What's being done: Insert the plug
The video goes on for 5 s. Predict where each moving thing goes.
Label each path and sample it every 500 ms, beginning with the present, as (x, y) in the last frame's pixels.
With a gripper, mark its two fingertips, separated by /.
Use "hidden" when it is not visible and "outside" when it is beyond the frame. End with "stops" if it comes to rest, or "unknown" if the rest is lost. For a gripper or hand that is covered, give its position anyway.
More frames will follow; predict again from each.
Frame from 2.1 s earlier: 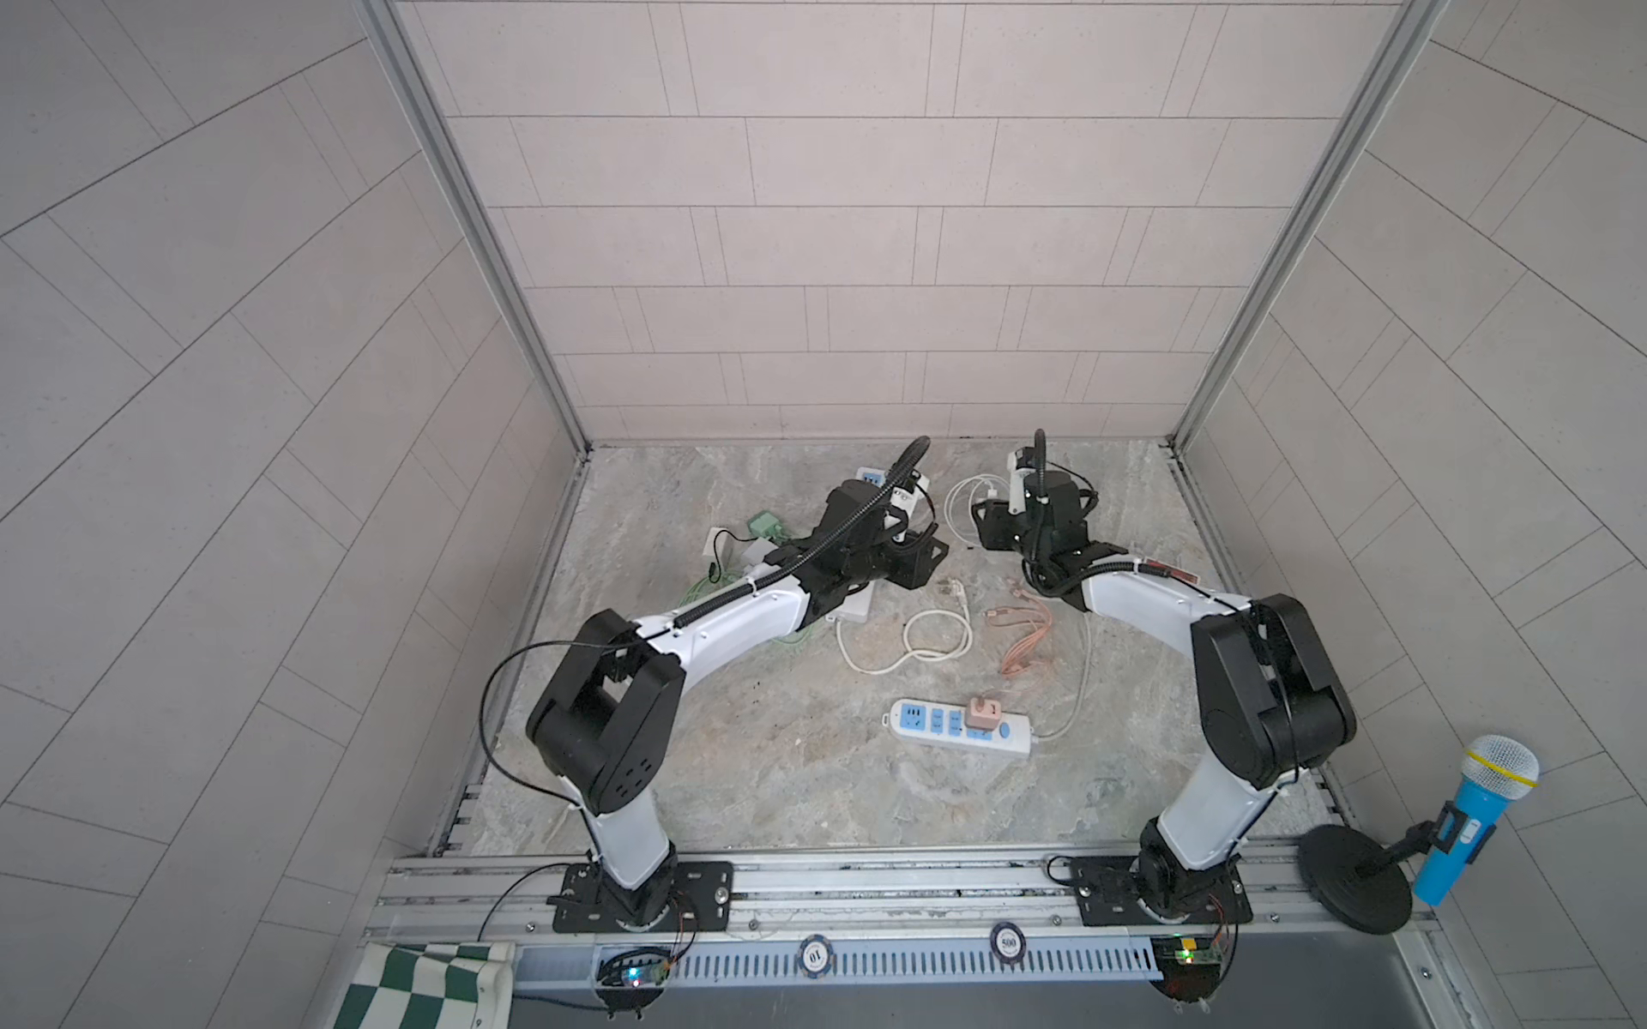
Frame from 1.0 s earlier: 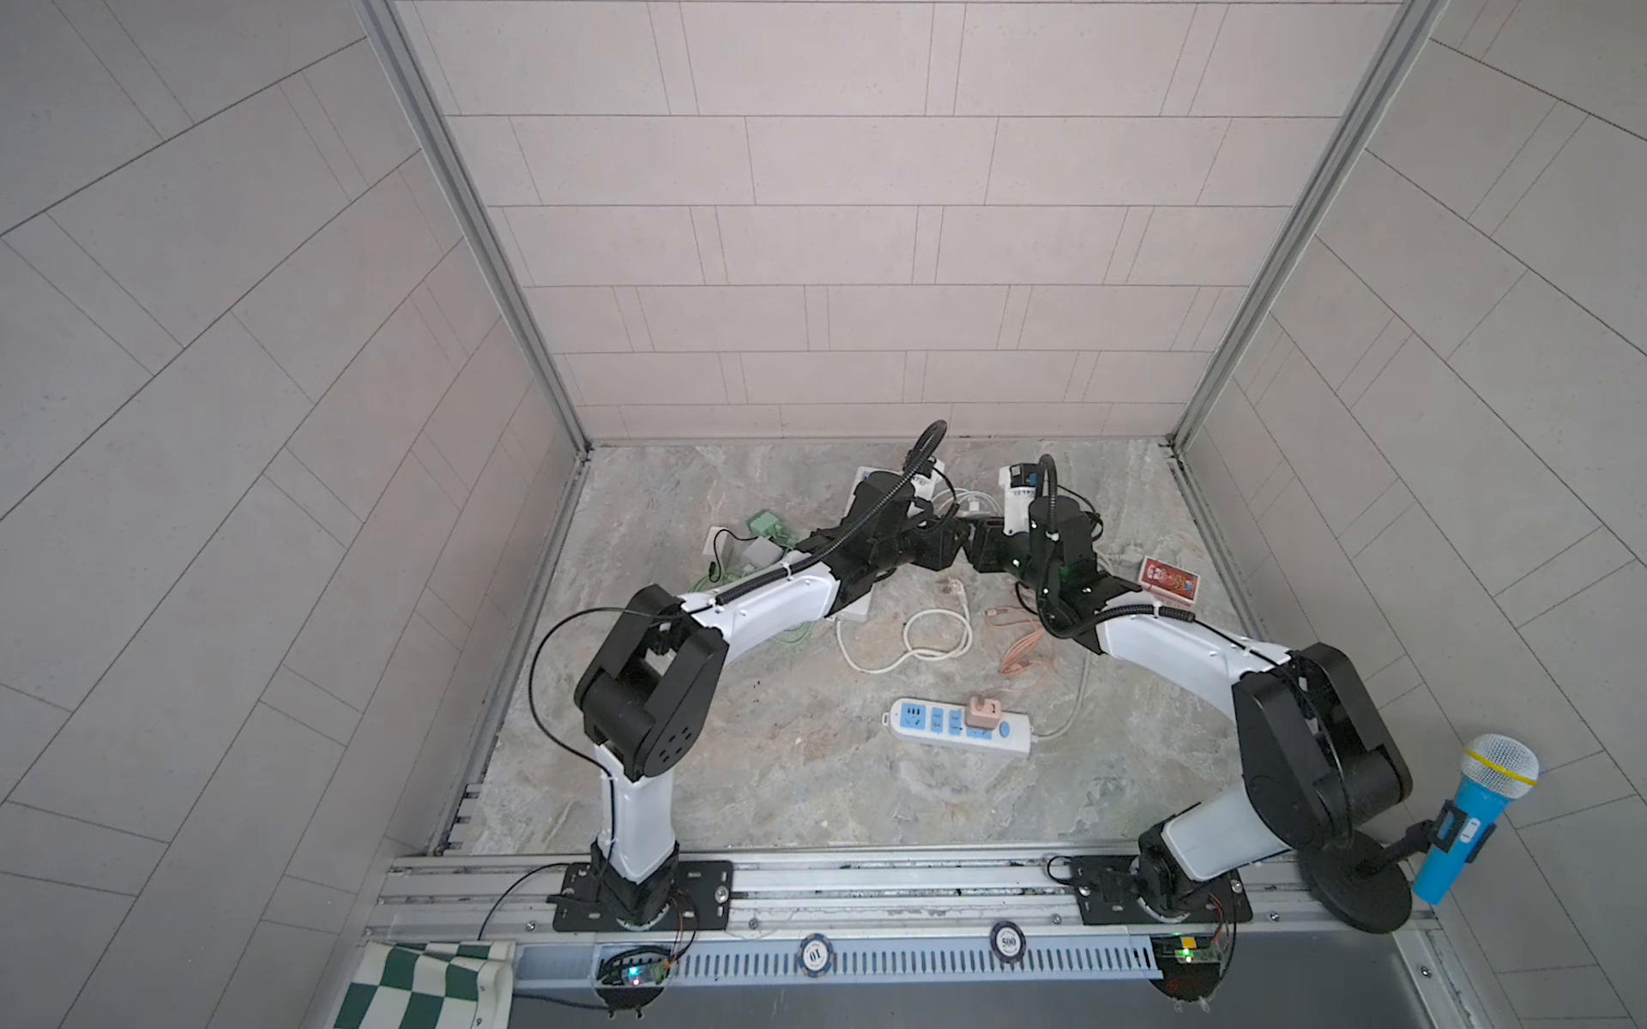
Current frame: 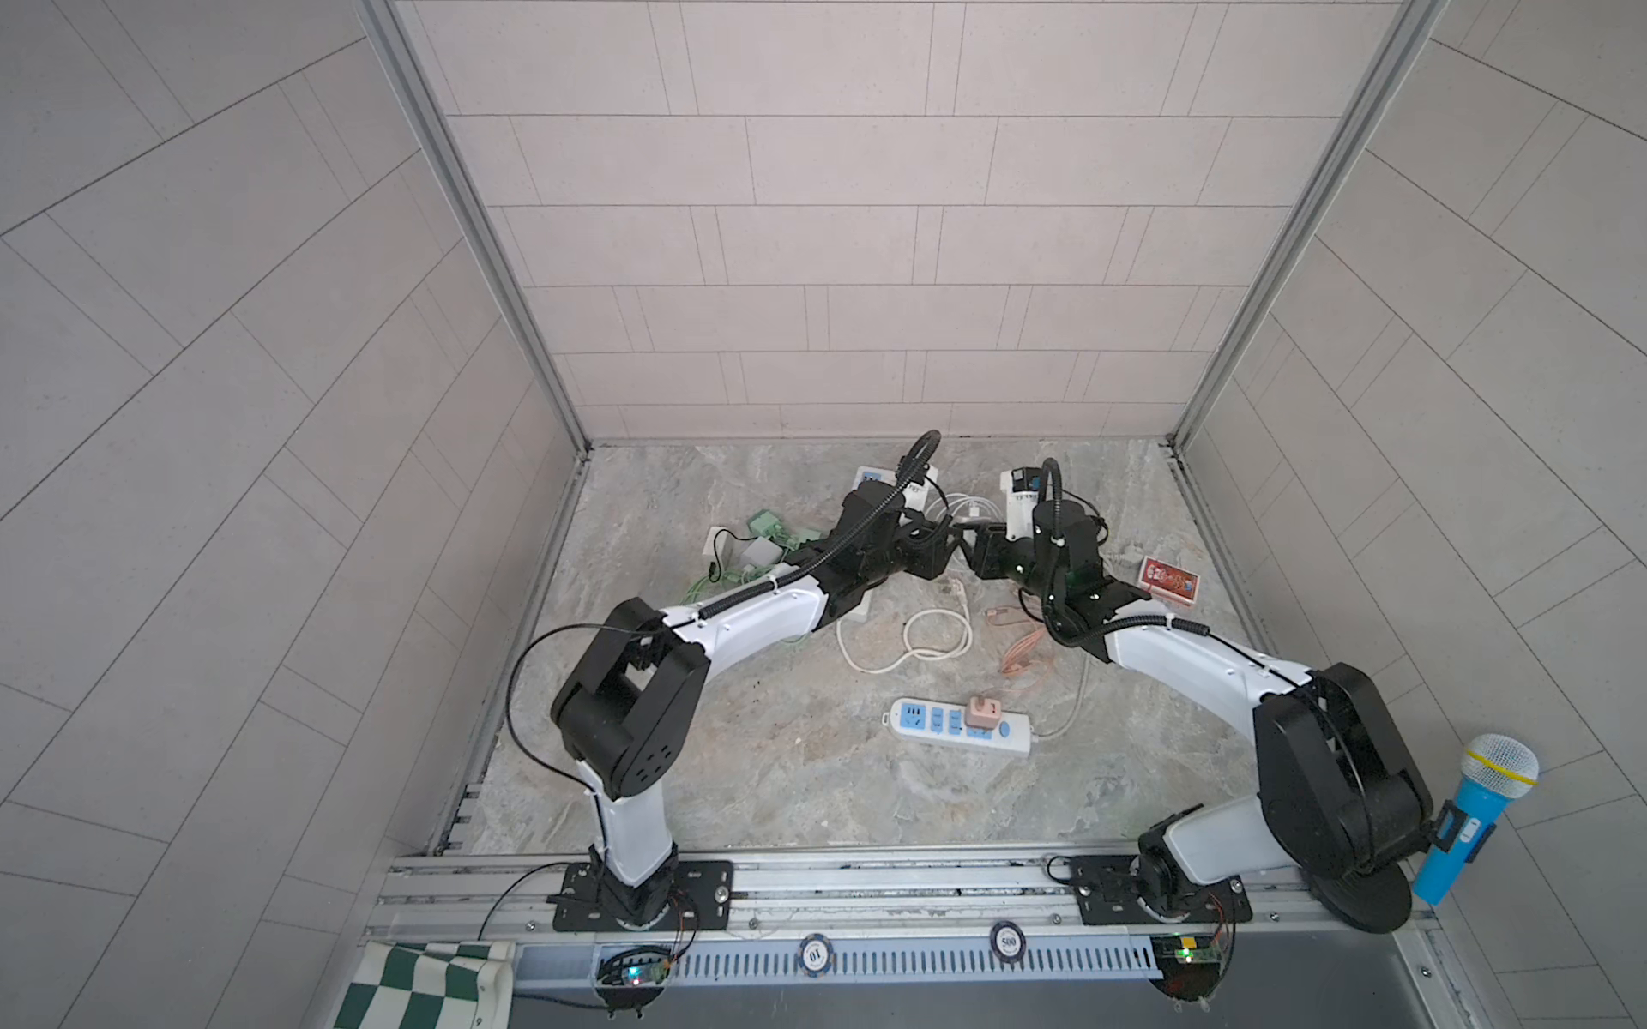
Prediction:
left gripper: (960, 540)/(950, 520) (934, 540)/(926, 522) (926, 540)/(917, 523) (918, 540)/(908, 525) (932, 551)/(921, 534) (953, 565)/(939, 545) (973, 579)/(957, 556) (967, 572)/(951, 550) (962, 566)/(944, 545) (957, 560)/(938, 539) (944, 554)/(923, 538)

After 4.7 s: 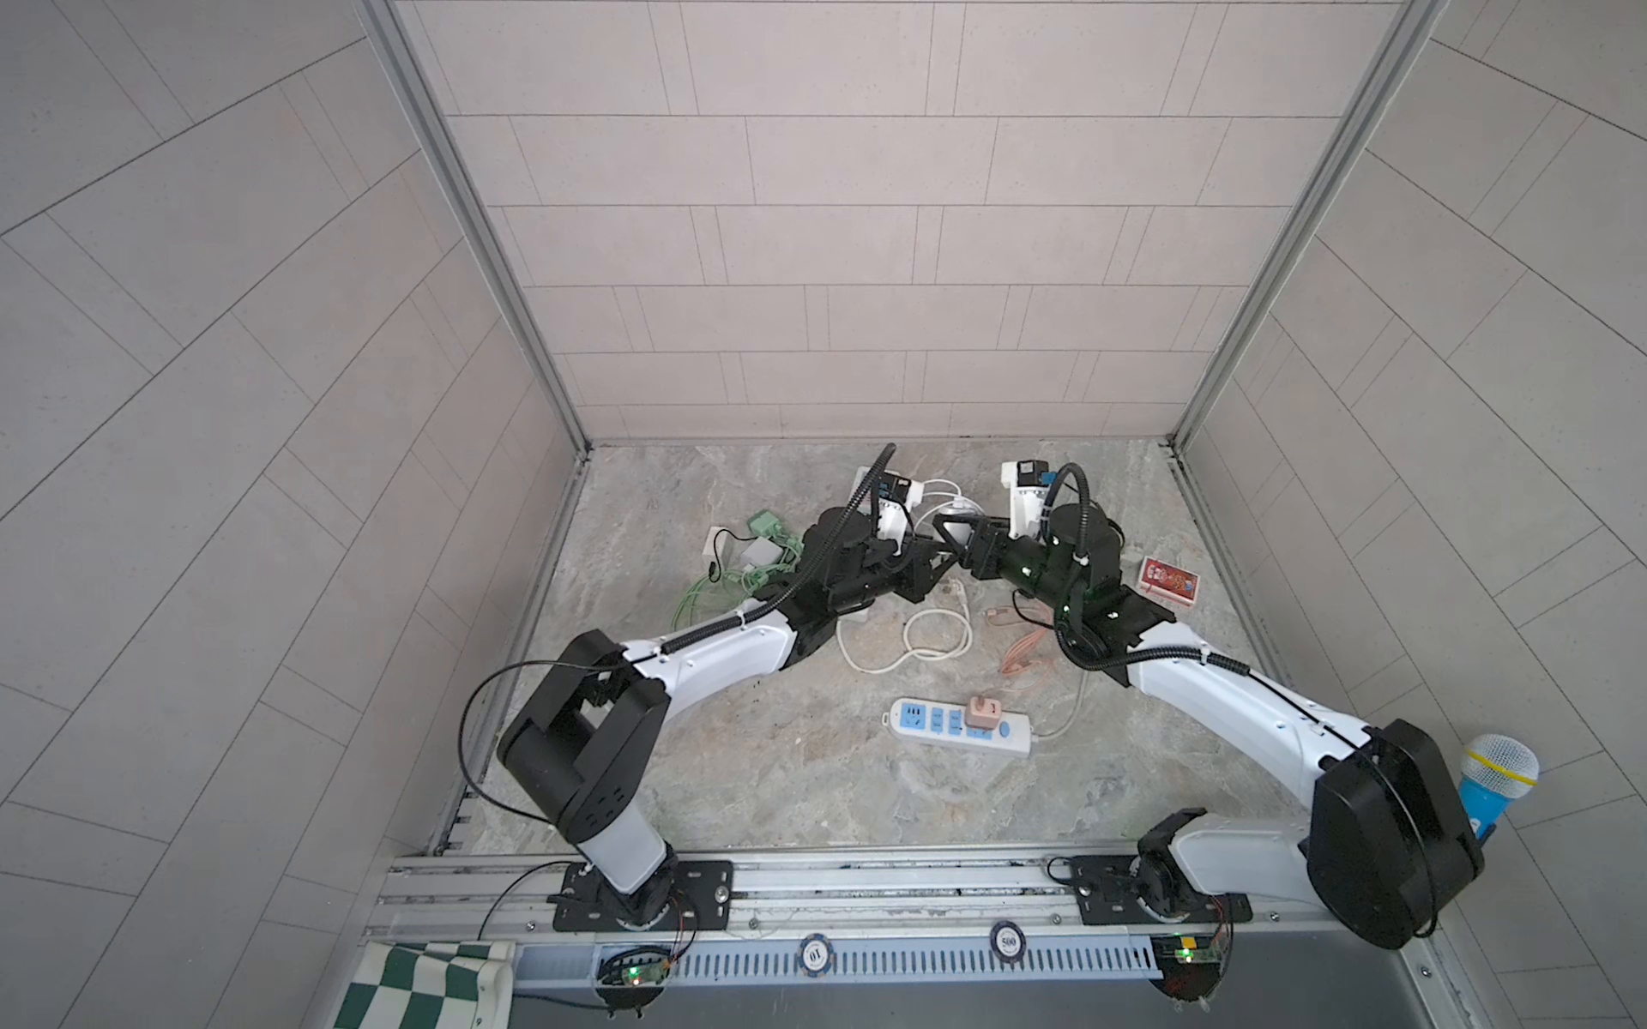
white charger plug: (952, 527) (929, 525) (927, 542) (921, 561) (919, 564) (917, 567) (916, 569) (916, 569) (916, 569) (932, 572) (924, 626)
left gripper: (955, 558)/(937, 538) (934, 551)/(911, 538) (927, 570)/(911, 546) (926, 582)/(913, 553) (926, 585)/(911, 558) (926, 588)/(909, 562) (926, 589)/(908, 563) (926, 589)/(908, 563) (926, 589)/(908, 563) (921, 589)/(897, 569) (890, 609)/(862, 597)
right gripper: (937, 533)/(937, 517) (950, 535)/(952, 522) (939, 568)/(943, 556) (926, 579)/(931, 566) (922, 579)/(926, 564) (918, 579)/(920, 562) (916, 579)/(919, 561) (911, 577)/(914, 559) (908, 574)/(911, 558) (922, 580)/(925, 564) (918, 632)/(923, 614)

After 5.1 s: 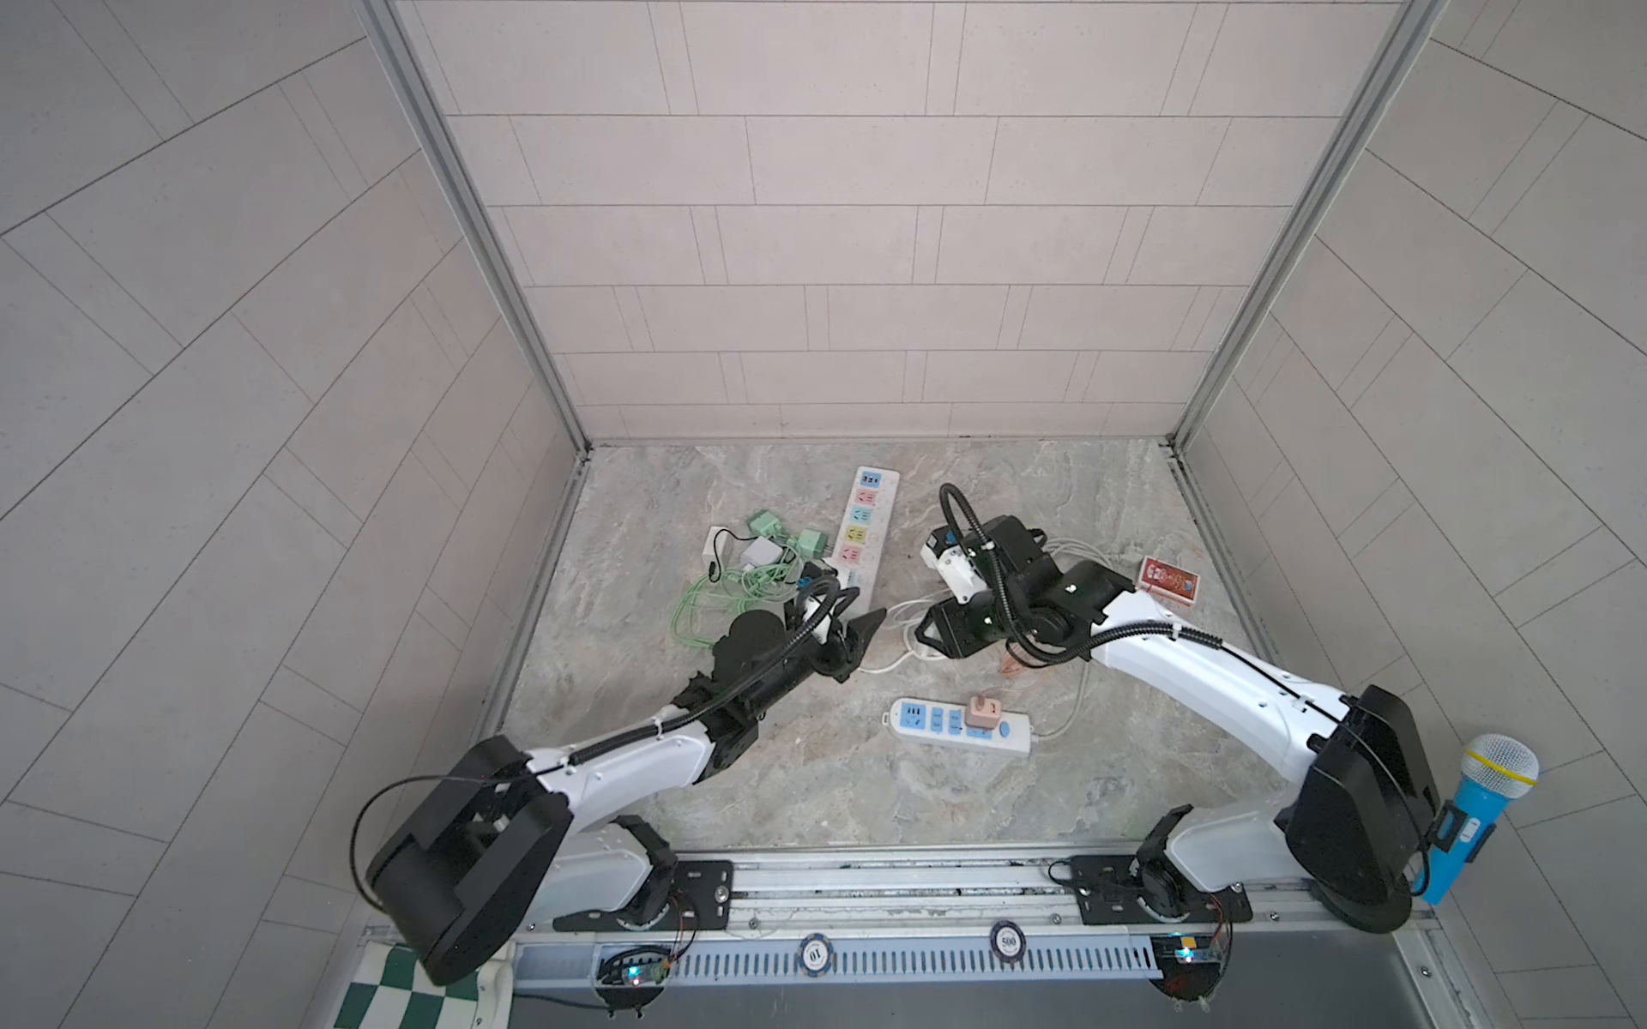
left gripper: (885, 612)/(857, 602) (836, 653)/(813, 646) (852, 682)/(829, 674) (849, 677)/(826, 669) (838, 674)/(815, 667) (812, 665)/(789, 661) (792, 655)/(769, 655) (778, 646)/(755, 648) (779, 632)/(756, 635) (826, 594)/(803, 589) (841, 561)/(818, 556)
right gripper: (916, 641)/(921, 623) (914, 687)/(916, 666) (921, 713)/(921, 689) (911, 710)/(908, 687) (895, 708)/(888, 685) (861, 716)/(861, 695) (852, 726)/(855, 705) (860, 736)/(865, 713) (871, 740)/(876, 717) (888, 728)/(893, 705) (926, 720)/(924, 695)

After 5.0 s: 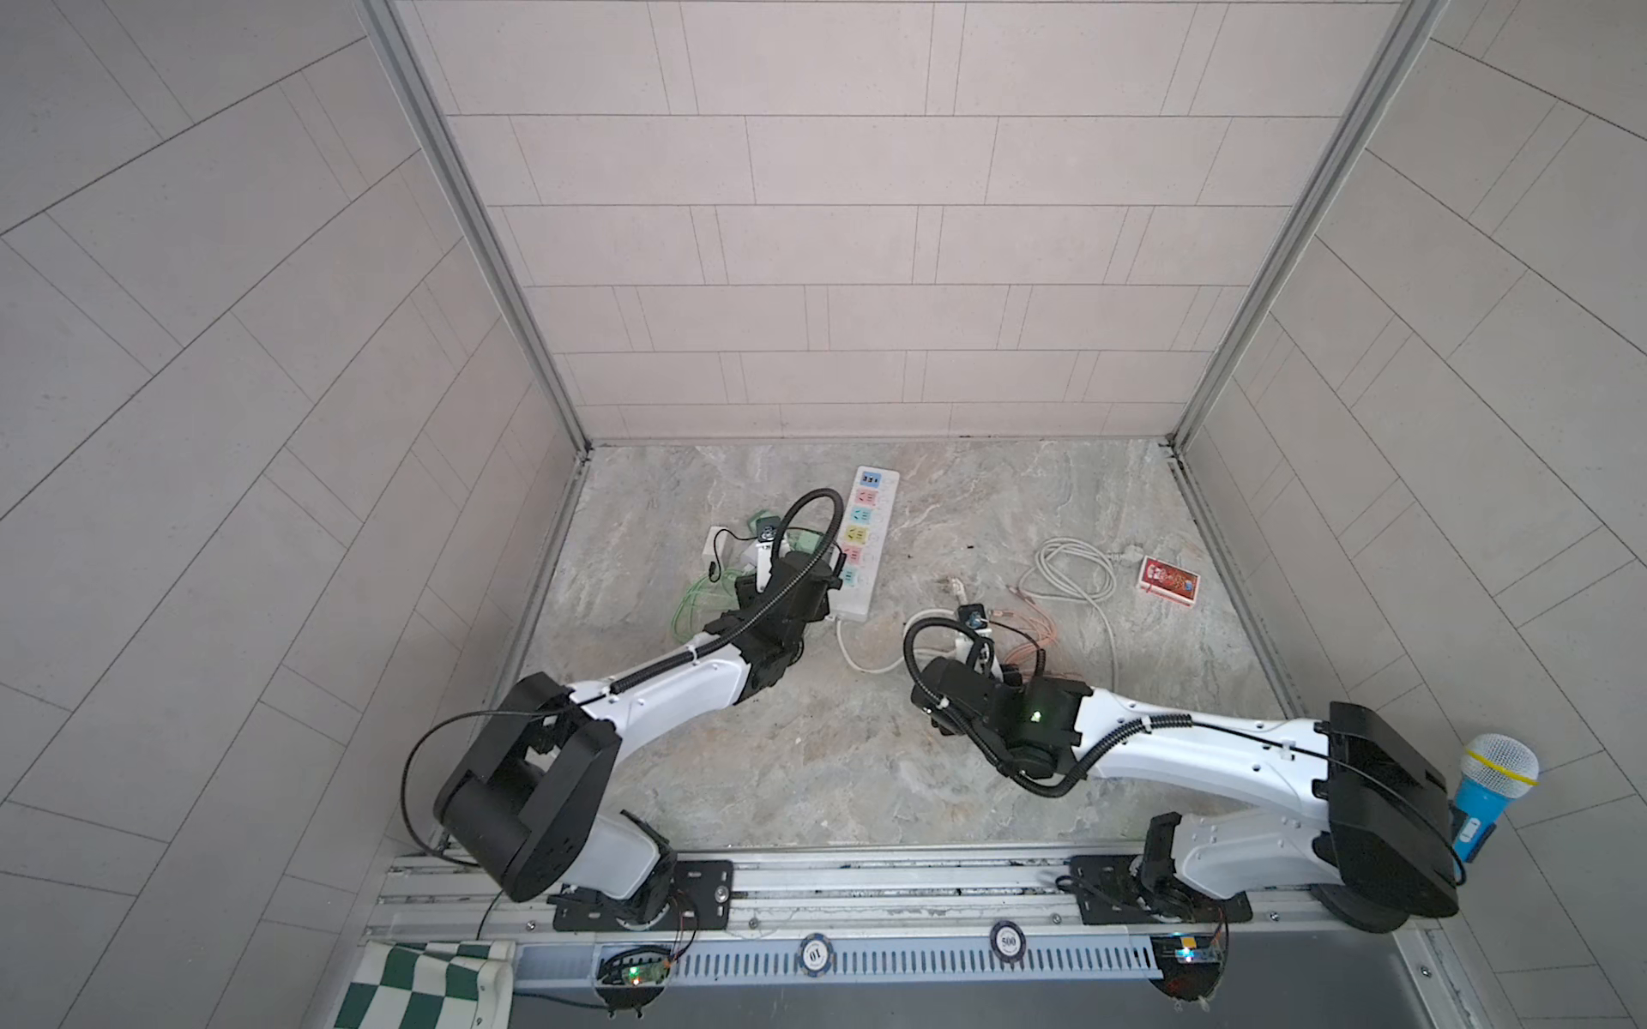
white charger plug: hidden (944, 702) (943, 702) (944, 658) (947, 586) (961, 576) (972, 571) stops
white power strip with blue sockets: hidden (993, 720) (993, 720) (997, 676) (996, 604) (1005, 592) (1013, 588) (1017, 587) (1017, 587) hidden hidden
white power strip with multicoloured sockets: (860, 543) (860, 543) (860, 543) (860, 543) (860, 543) (858, 541) (859, 540) (860, 540) (850, 565) (846, 618) (864, 649)
left gripper: (841, 561)/(818, 556) (865, 543)/(839, 535) (846, 545)/(821, 537) (822, 550)/(796, 544) (818, 553)/(793, 548) (831, 551)/(807, 548) (864, 554)/(833, 551) (884, 554)/(845, 552) (876, 578)/(833, 574) (873, 634)/(826, 629) (893, 672)/(843, 667)
right gripper: (926, 720)/(924, 695) (965, 743)/(960, 705) (972, 753)/(967, 712) (971, 706)/(968, 667) (961, 625)/(960, 589) (983, 622)/(983, 586) (996, 626)/(996, 590) (997, 629)/(997, 593) (982, 629)/(982, 596) (962, 628)/(964, 597) (958, 629)/(959, 598)

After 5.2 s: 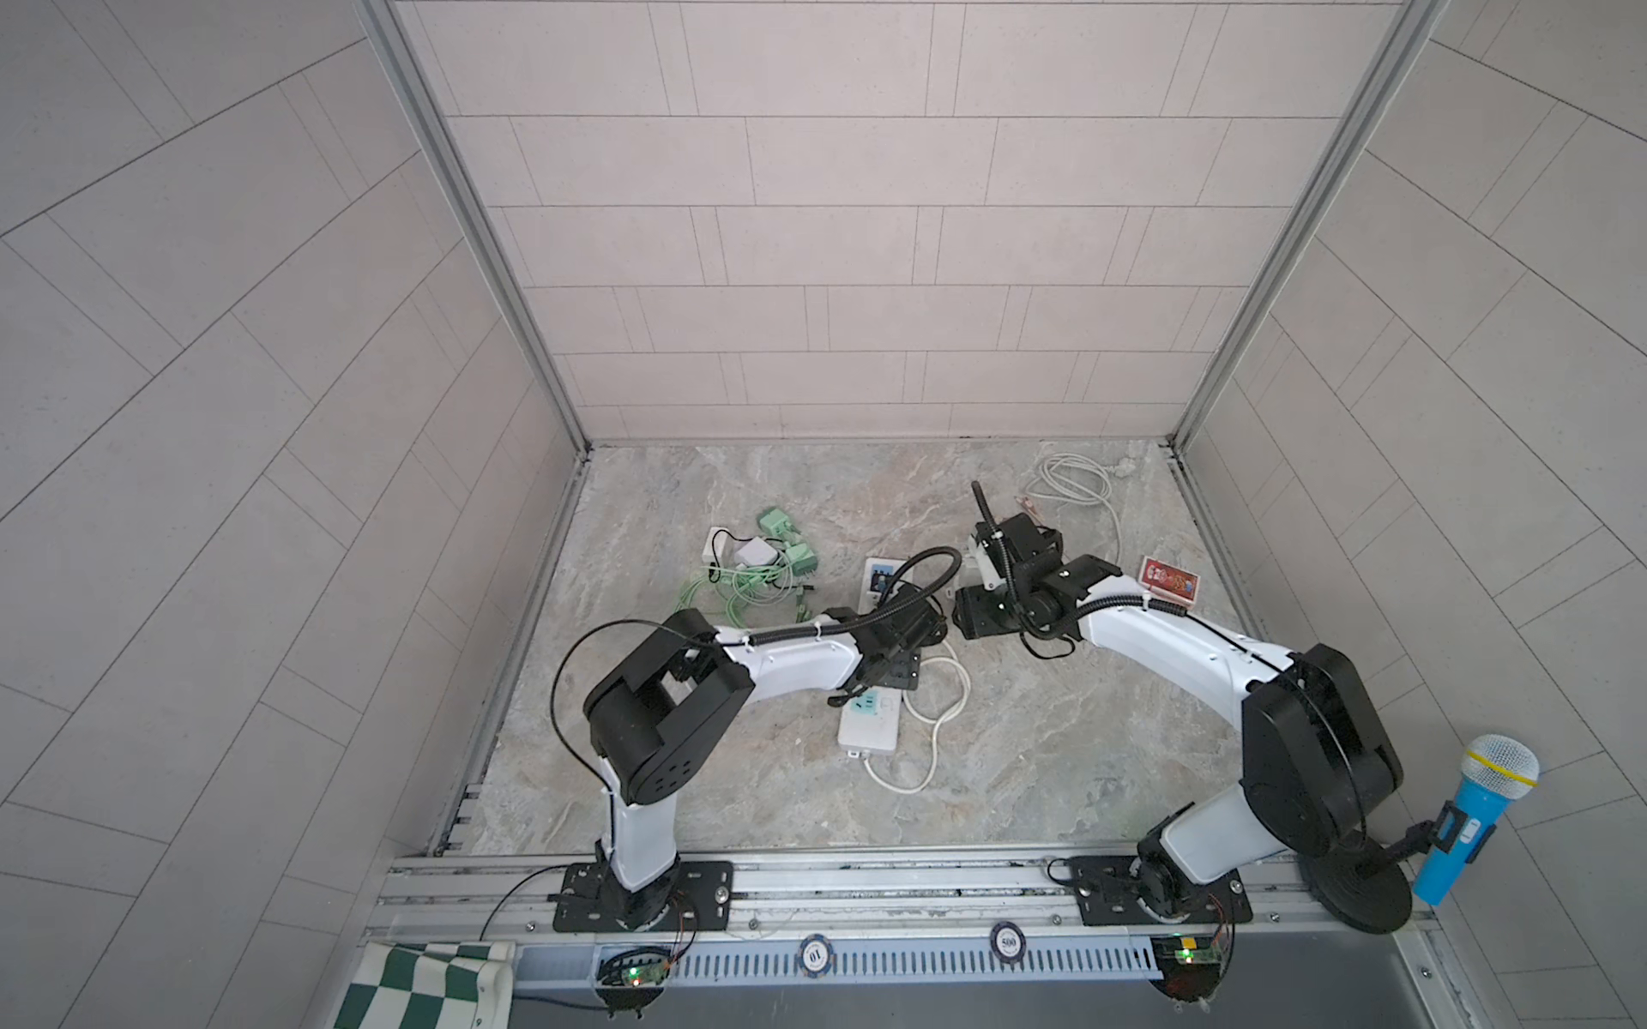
left gripper: (906, 679)/(854, 674) (890, 646)/(843, 641) (827, 553)/(799, 548) (799, 557)/(772, 554) (843, 576)/(813, 572) (840, 580)/(810, 576) (839, 566)/(808, 563) (838, 571)/(807, 567) (834, 577)/(803, 573) (828, 571)/(797, 570) (824, 566)/(797, 566)

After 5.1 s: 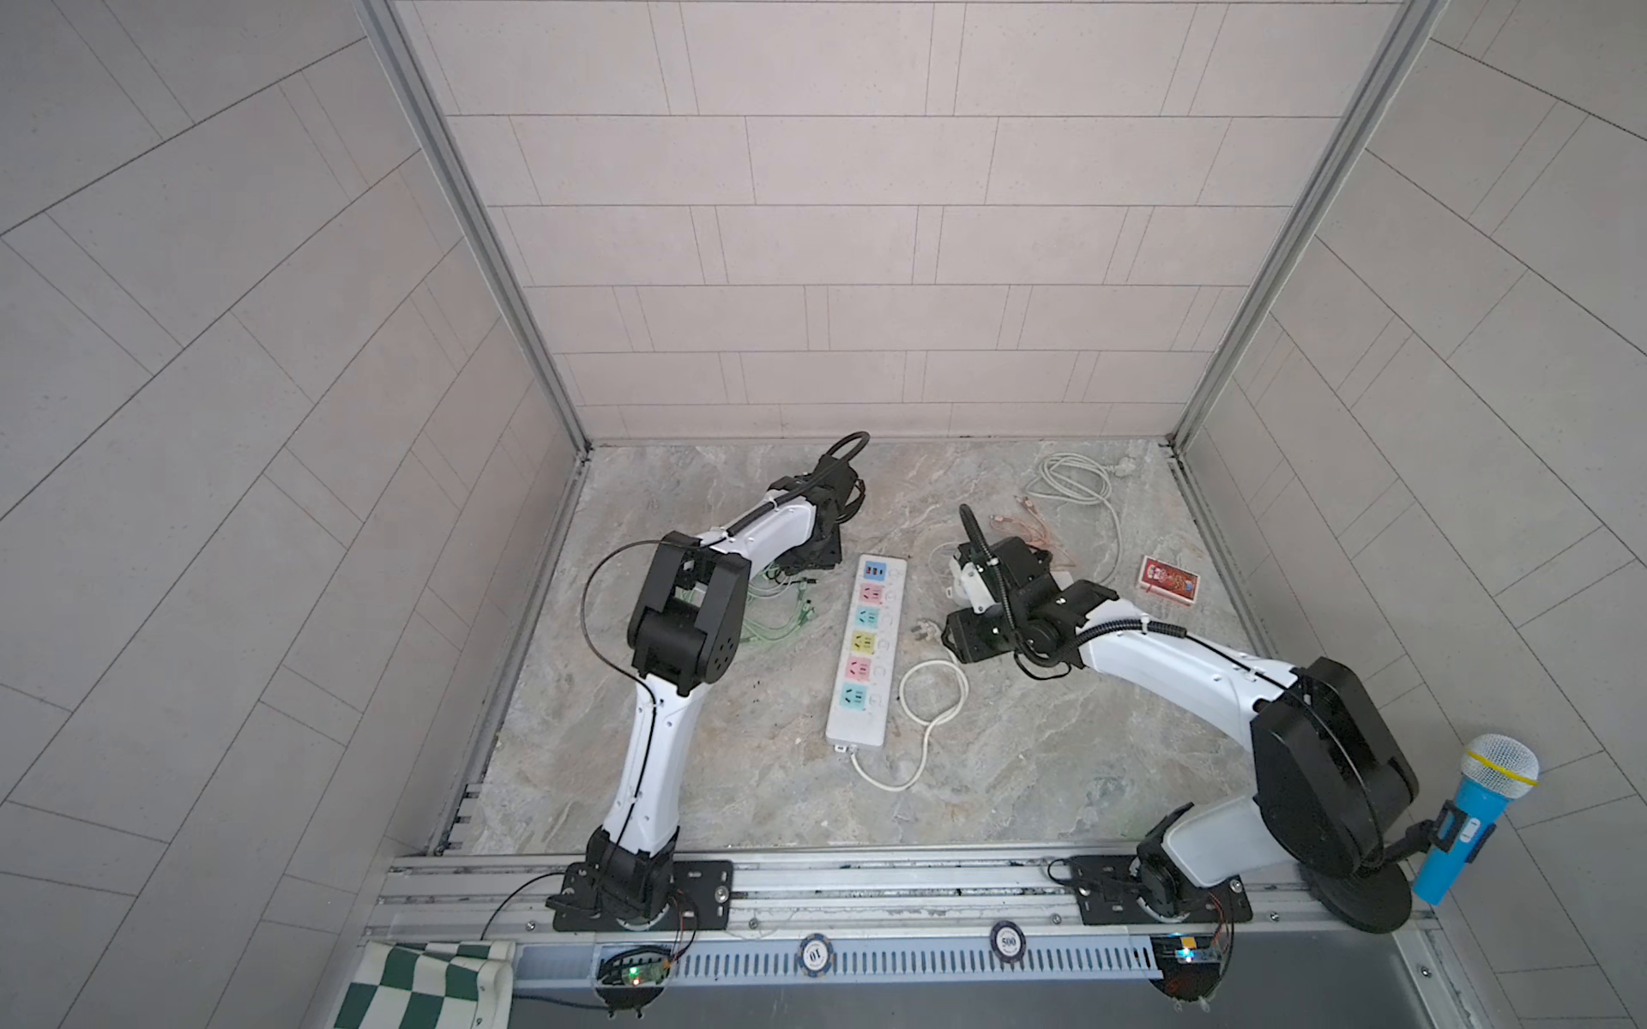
left gripper: (823, 566)/(798, 566) (823, 571)/(798, 571) (828, 624)/(803, 622) (830, 638)/(805, 635) (839, 637)/(813, 635) (840, 635)/(814, 633) (846, 633)/(821, 627) (863, 629)/(843, 613) (876, 618)/(857, 595) (877, 602)/(857, 579) (872, 605)/(852, 579)
right gripper: (947, 651)/(947, 625) (945, 651)/(945, 628) (940, 651)/(942, 628) (937, 651)/(939, 628) (937, 651)/(939, 628) (937, 651)/(939, 628) (933, 645)/(937, 625) (914, 623)/(918, 606) (889, 607)/(892, 589) (869, 607)/(872, 584) (857, 607)/(860, 584)

